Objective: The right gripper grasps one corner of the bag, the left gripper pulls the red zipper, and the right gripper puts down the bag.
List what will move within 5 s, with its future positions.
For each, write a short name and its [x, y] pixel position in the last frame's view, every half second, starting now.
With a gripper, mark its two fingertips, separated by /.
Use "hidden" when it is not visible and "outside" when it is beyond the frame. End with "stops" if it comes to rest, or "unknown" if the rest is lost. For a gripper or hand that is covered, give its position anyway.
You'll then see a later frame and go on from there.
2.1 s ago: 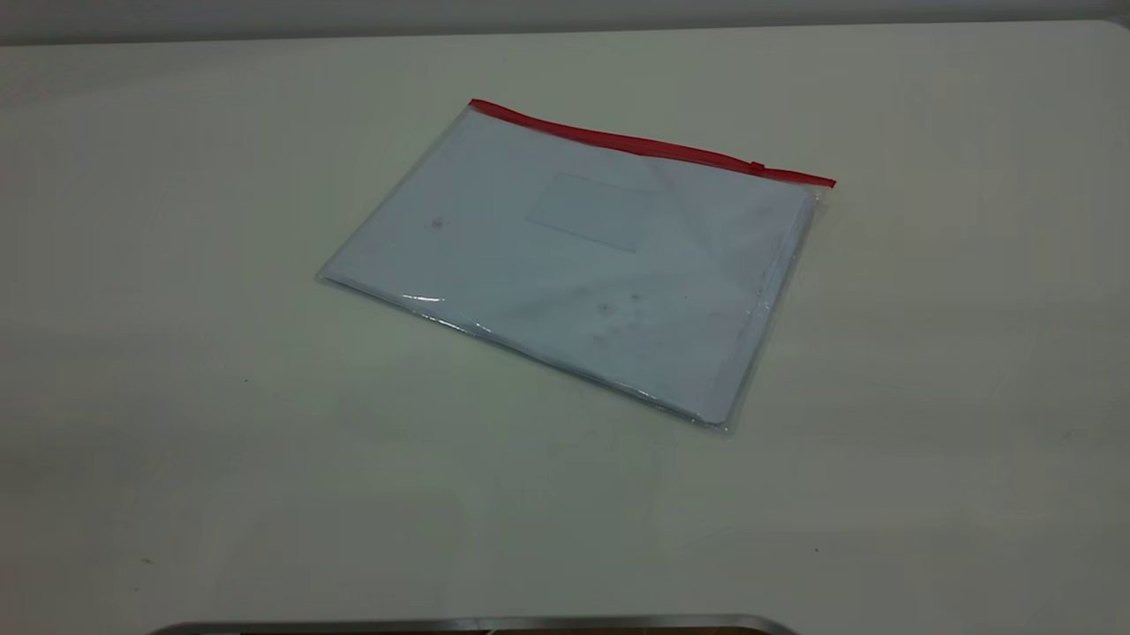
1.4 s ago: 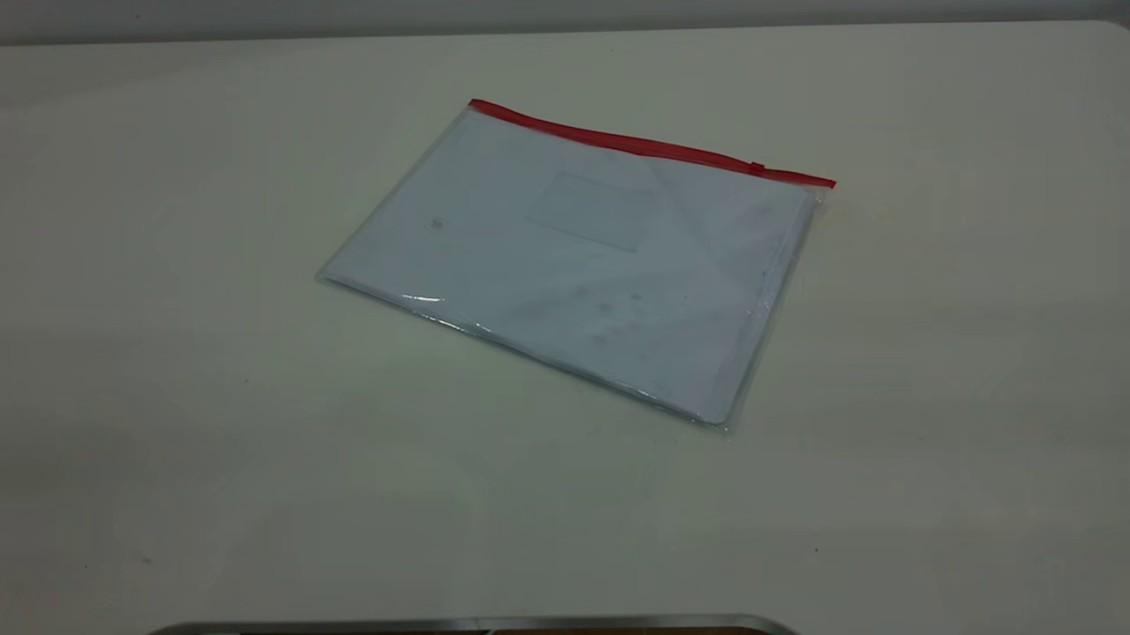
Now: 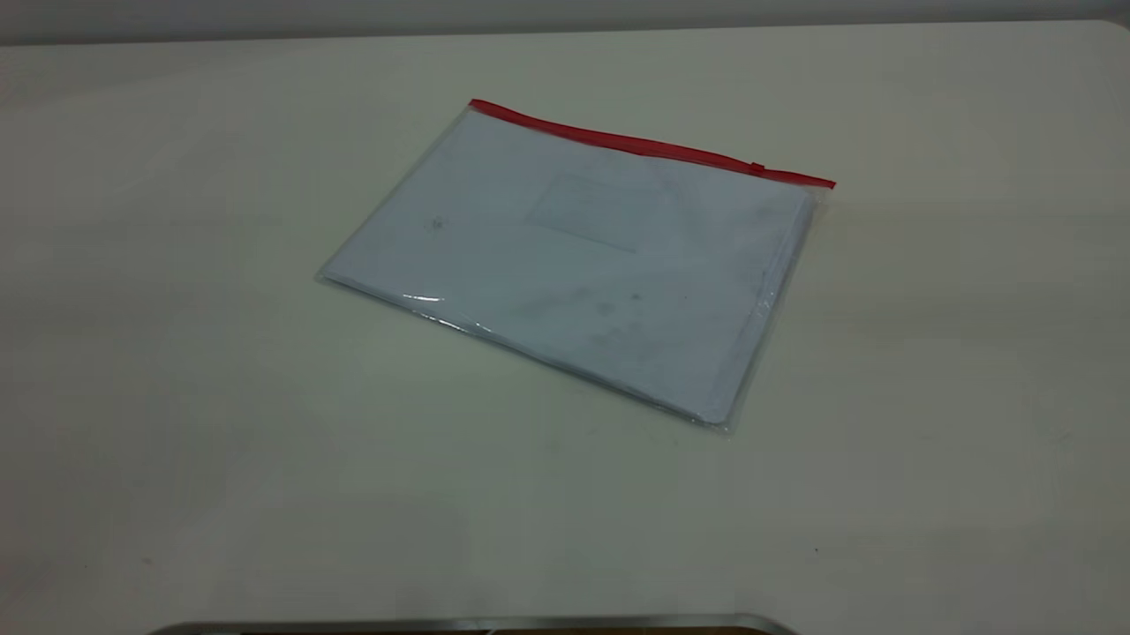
clear plastic document bag with red zipper: [590, 252] [590, 252] [590, 252] [590, 252] [590, 252] [587, 251] [570, 255] [527, 278] [513, 282] [486, 269] [484, 272]
robot's left gripper: outside outside outside outside outside outside outside outside outside outside [544, 42]/[556, 58]
robot's right gripper: outside outside [880, 117]/[937, 139] [816, 158]/[860, 183] [800, 175]/[835, 202] [742, 174]/[775, 201] [746, 177]/[749, 180] [679, 222]/[680, 223] [654, 127]/[655, 128] [614, 136]/[616, 136] [614, 136]/[616, 137]

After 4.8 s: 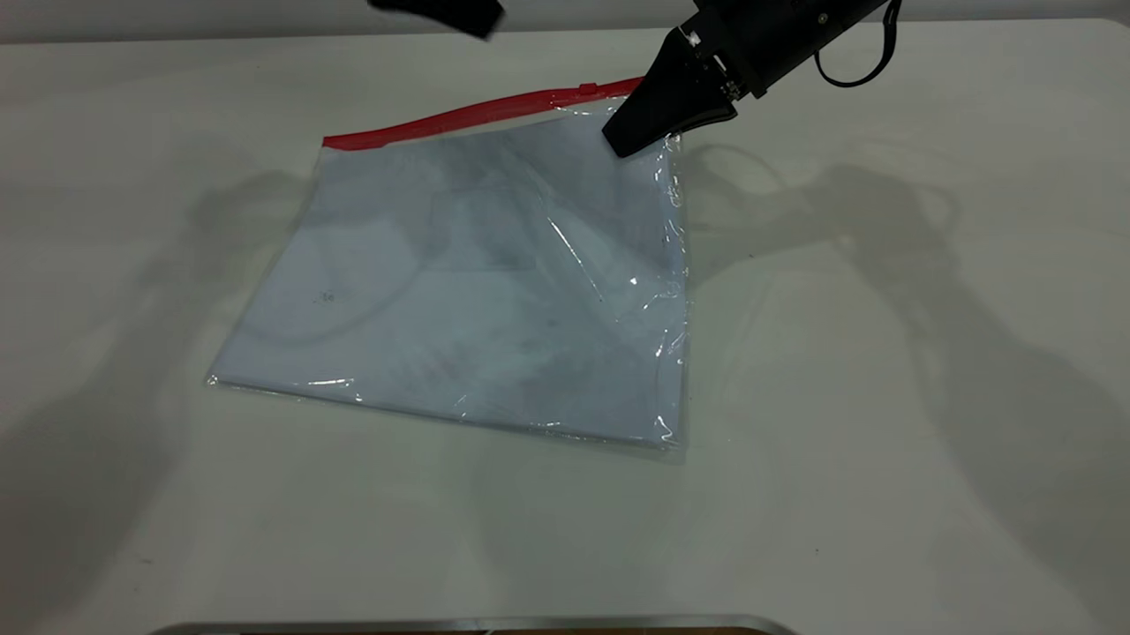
clear plastic document bag with red zipper: [484, 272] [484, 272] [484, 272] [484, 272] [484, 272] [480, 268] [473, 259] [479, 243] [491, 231] [520, 223] [568, 211]
robot's left gripper: [494, 6]/[506, 24] [575, 43]/[589, 54] [599, 62]/[615, 71] [594, 84]/[610, 93] [598, 87]/[605, 91] [601, 86]/[604, 87] [592, 75]/[595, 76] [569, 57]/[571, 58] [526, 67]/[528, 68] [480, 75]/[482, 76] [439, 97]/[442, 99]
robot's right gripper: [614, 136]/[615, 137] [614, 137]/[616, 137] [614, 136]/[616, 137] [614, 136]/[616, 137] [614, 136]/[616, 137] [611, 132]/[612, 132] [608, 119]/[609, 119] [603, 95]/[605, 95] [614, 76]/[616, 77] [635, 45]/[636, 46] [671, 18]/[673, 20]

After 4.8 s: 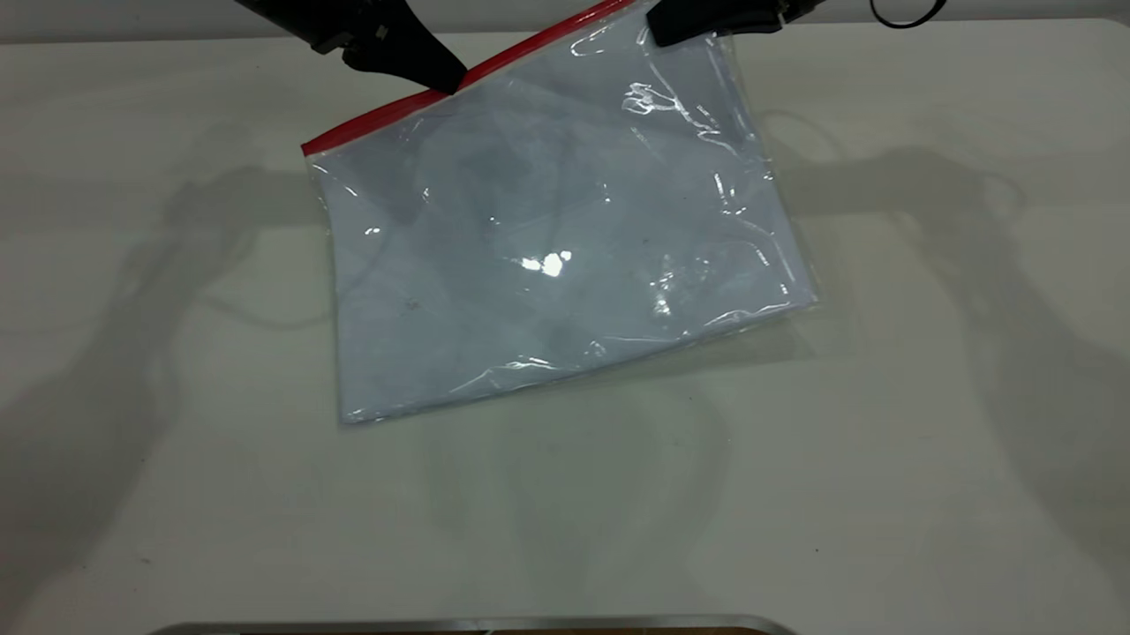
clear plastic document bag with red zipper: [549, 210] [607, 211] [632, 206] [634, 206] [650, 268] stops
robot's left gripper: [452, 79]/[454, 80] [392, 146]/[394, 148] [380, 156]/[382, 158] [367, 167]/[370, 169] [388, 5]/[413, 13] outside outside outside outside outside outside
robot's right gripper: [662, 21]/[663, 22] [707, 8]/[708, 10] [732, 1]/[733, 2] [731, 1]/[732, 3] outside/[759, 8] outside outside outside outside outside outside

